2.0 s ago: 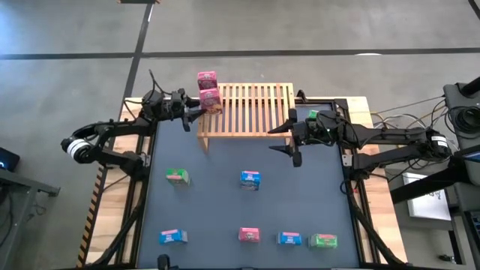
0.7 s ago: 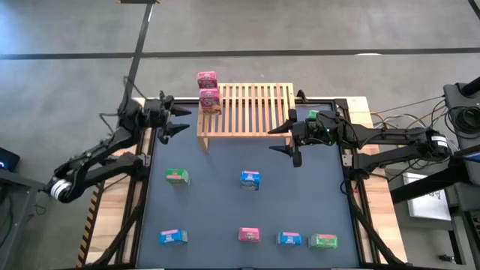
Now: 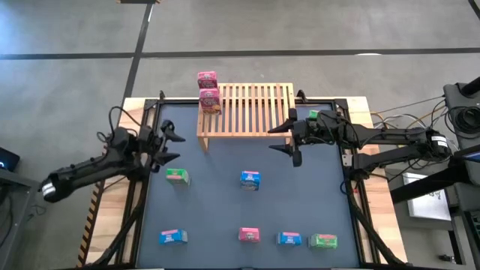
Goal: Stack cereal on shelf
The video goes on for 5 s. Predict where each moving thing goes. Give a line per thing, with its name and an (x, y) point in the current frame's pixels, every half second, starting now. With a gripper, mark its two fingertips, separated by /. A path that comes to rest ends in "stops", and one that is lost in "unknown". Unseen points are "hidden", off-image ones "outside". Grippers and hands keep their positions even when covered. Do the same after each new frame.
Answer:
robot's left gripper: (186, 141)/(181, 154) (198, 155)/(192, 168) (215, 174)/(210, 188) (233, 202)/(226, 217) (244, 227)/(237, 242) (248, 229)/(241, 244) (248, 226)/(243, 242) (250, 223)/(243, 245) (247, 222)/(242, 242) (245, 223)/(242, 236) (243, 225)/(241, 234)
robot's right gripper: (269, 145)/(268, 133) (269, 145)/(268, 133) (270, 158)/(268, 146) (274, 173)/(271, 160) stops

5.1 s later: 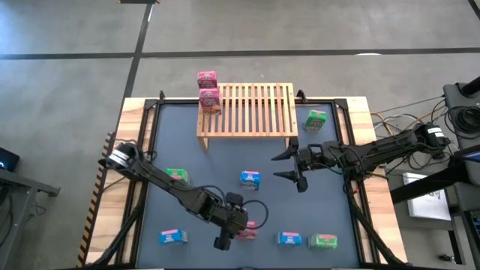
pink cereal box: (245, 230) (238, 206) (222, 165) (205, 140) (205, 134) (205, 127) (207, 121) stops
robot's left gripper: (242, 224)/(239, 232) (233, 201)/(232, 210) (214, 161)/(214, 170) (196, 137)/(199, 146) (189, 129)/(192, 137) (194, 122)/(195, 131) (199, 116)/(199, 125) (202, 114)/(201, 123) (202, 113)/(201, 121) (203, 111)/(202, 123) (205, 111)/(204, 122)

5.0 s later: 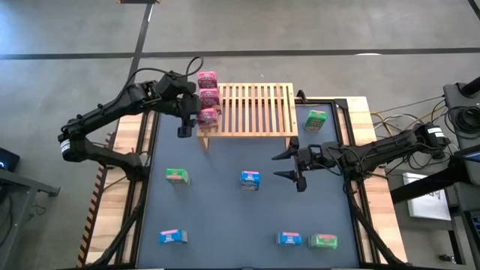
robot's left gripper: (205, 111)/(204, 122) (207, 111)/(206, 119) (207, 112)/(207, 120) (208, 113)/(207, 121) (208, 111)/(207, 122) (207, 106)/(206, 119) (194, 103)/(193, 117) (178, 117)/(179, 128) (182, 135)/(183, 145) (185, 146)/(184, 157) (188, 150)/(187, 160)
robot's right gripper: (273, 172)/(272, 160) (273, 171)/(272, 159) (273, 171)/(272, 159) (273, 171)/(272, 159) (273, 171)/(272, 159) (273, 171)/(272, 159) (273, 171)/(272, 159) (273, 171)/(271, 159) (263, 173)/(263, 161) (252, 183)/(251, 172) (252, 182)/(251, 170)

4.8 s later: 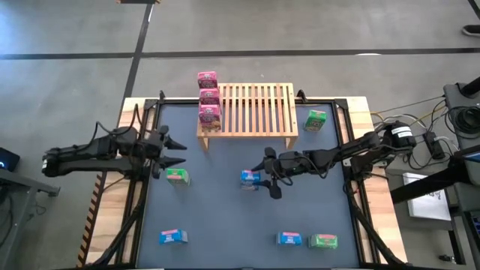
blue cereal box: (250, 180) (250, 180) (250, 179) (251, 179) (249, 180) (245, 178) (245, 153) (247, 123) (249, 94) (250, 87) (250, 87)
robot's right gripper: (252, 183)/(251, 172) (252, 182)/(251, 170) (254, 182)/(254, 171) (256, 182)/(256, 172) (255, 180)/(255, 173) (250, 181)/(249, 173) (252, 139)/(252, 131) (261, 99)/(261, 92) (257, 88)/(257, 82) (255, 86)/(255, 80) (256, 86)/(255, 78)

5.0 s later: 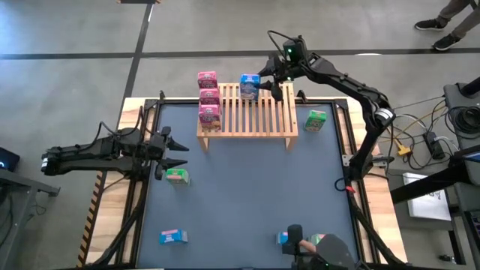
robot's left gripper: (189, 151)/(188, 162) (189, 151)/(188, 162) (189, 151)/(188, 162) (190, 151)/(188, 161) (188, 163)/(185, 173) (191, 181)/(189, 193) (187, 207)/(185, 219) (177, 223)/(175, 235) (174, 227)/(174, 244) (170, 221)/(171, 242) (168, 224)/(169, 242)
robot's right gripper: (256, 86)/(255, 78) (256, 85)/(256, 76) (266, 85)/(267, 76) (266, 119)/(266, 108) (268, 153)/(268, 142) (267, 168)/(267, 156) (263, 175)/(263, 164) (264, 176)/(263, 164) (265, 183)/(264, 171) stops

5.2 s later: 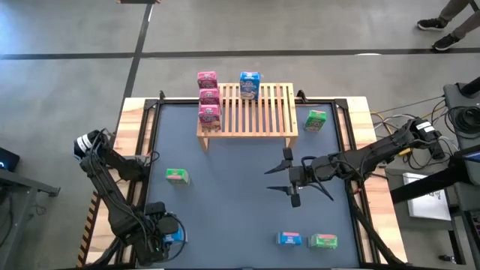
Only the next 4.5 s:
blue cereal box: (173, 236) (173, 236) (172, 234) (173, 231) (182, 221) (191, 209) (196, 193) (203, 183) (208, 181) (213, 179)
robot's left gripper: (169, 225)/(170, 243) (169, 226)/(170, 242) (169, 229)/(169, 240) (172, 225)/(172, 236) (179, 216)/(178, 227) (194, 202)/(192, 214) (198, 188)/(195, 200) (207, 174)/(205, 186) (213, 174)/(212, 186) (215, 171)/(214, 183)
robot's right gripper: (266, 187)/(265, 175) (266, 187)/(265, 175) (266, 187)/(265, 175) (266, 187)/(265, 175) (267, 187)/(265, 175) (267, 187)/(265, 175) (263, 188)/(261, 176) (246, 185)/(245, 173) (238, 182)/(239, 167) (224, 188)/(225, 167)

